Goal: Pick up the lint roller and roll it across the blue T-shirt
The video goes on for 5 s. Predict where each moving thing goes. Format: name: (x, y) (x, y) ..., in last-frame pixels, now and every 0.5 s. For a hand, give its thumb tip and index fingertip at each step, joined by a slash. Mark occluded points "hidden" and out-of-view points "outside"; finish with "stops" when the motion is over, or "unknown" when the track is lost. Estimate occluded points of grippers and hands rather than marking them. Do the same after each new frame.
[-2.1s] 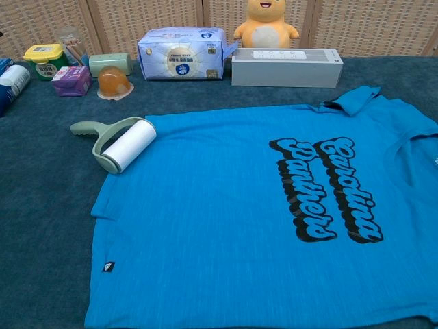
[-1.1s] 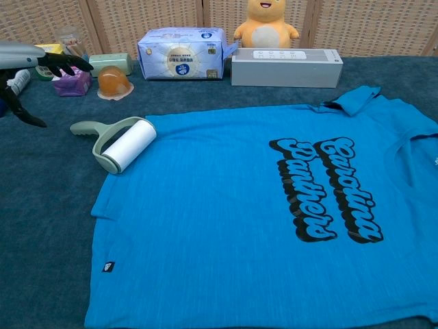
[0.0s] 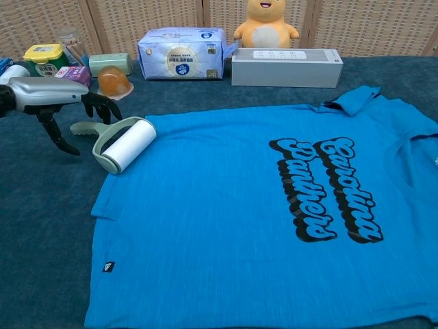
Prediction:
green lint roller: (119, 142) (119, 142) (119, 144) (118, 152) (118, 159) (120, 161) (129, 170) (135, 156) (144, 117) (147, 112) (142, 119)
five-fingered robot hand: (79, 154)/(121, 119) (83, 160)/(124, 121) (84, 166)/(120, 127) (90, 171)/(120, 135) (99, 175)/(123, 141) (100, 177)/(123, 143) (102, 181)/(129, 151) (113, 163)/(132, 135) (125, 127)/(138, 99) (127, 114)/(138, 94) (128, 121)/(135, 104)

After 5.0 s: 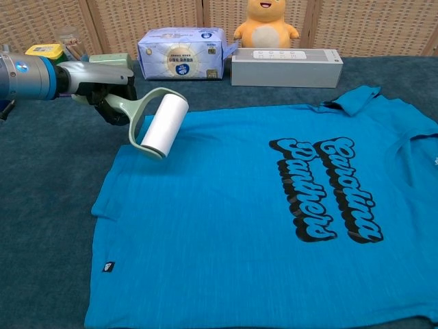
green lint roller: (142, 119) (158, 107) (184, 123) (221, 133) (224, 142) (215, 144) (198, 145) (173, 143) (174, 144) (191, 147) (216, 152)
five-fingered robot hand: (128, 121)/(135, 104) (146, 110)/(149, 91) (179, 125)/(178, 106) (215, 135)/(212, 117) (219, 143)/(215, 125) (209, 144)/(206, 126) (191, 146)/(190, 128) (166, 144)/(166, 125) (167, 146)/(168, 127) (183, 148)/(183, 129) (208, 153)/(209, 134)

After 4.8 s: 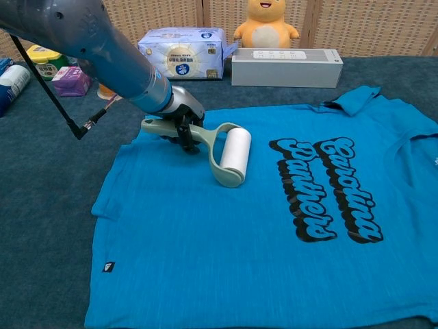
green lint roller: (206, 149) (231, 155) (258, 158) (255, 161) (221, 154) (189, 149) (154, 146) (137, 141) (157, 142) (191, 145) (218, 150)
five-fingered robot hand: (198, 151)/(199, 132) (223, 156)/(223, 136) (249, 158)/(248, 138) (244, 162)/(245, 141) (209, 156)/(212, 134) (178, 153)/(181, 132) (144, 149)/(147, 128) (130, 144)/(132, 124) (149, 145)/(151, 125) (181, 149)/(184, 128) (208, 154)/(210, 132)

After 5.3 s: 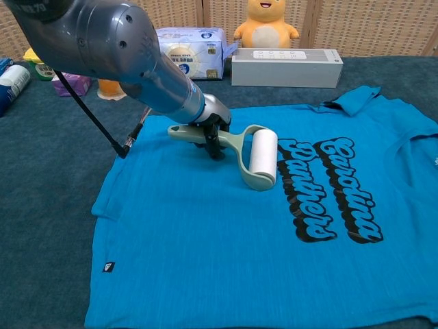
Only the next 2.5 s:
green lint roller: (233, 153) (226, 148) (198, 138) (198, 145) stops
five-fingered robot hand: (223, 157)/(225, 135) (217, 149)/(219, 128) (192, 136)/(197, 110) (185, 123)/(211, 72) (157, 98)/(185, 41) outside

